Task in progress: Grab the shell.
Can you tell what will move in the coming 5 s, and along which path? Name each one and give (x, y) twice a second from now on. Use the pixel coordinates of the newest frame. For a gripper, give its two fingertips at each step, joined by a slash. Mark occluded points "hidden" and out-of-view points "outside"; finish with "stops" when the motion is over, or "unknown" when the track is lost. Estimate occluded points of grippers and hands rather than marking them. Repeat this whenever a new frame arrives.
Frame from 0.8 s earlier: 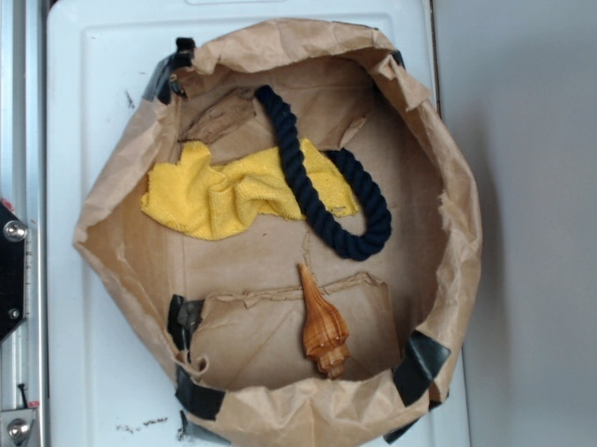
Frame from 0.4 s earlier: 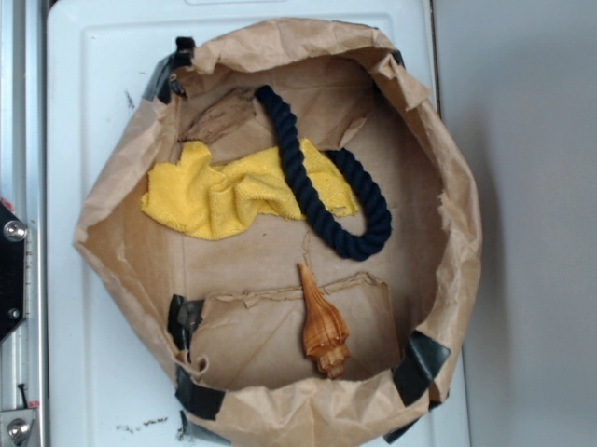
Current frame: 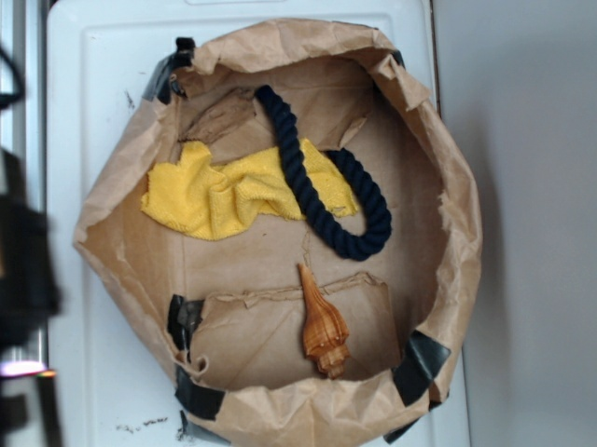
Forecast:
orange spiral shell: (325, 328) (325, 328) (325, 328) (325, 328) (325, 328) (325, 328) hidden hidden hidden (315, 215) (300, 164)
black robot gripper: outside outside (306, 277)/(353, 179) (300, 291)/(355, 205) (289, 315)/(359, 250) (279, 338)/(363, 294) (290, 341)/(356, 313) (303, 345)/(352, 320) (311, 319)/(349, 284) (302, 245)/(334, 189) (292, 201)/(320, 133)

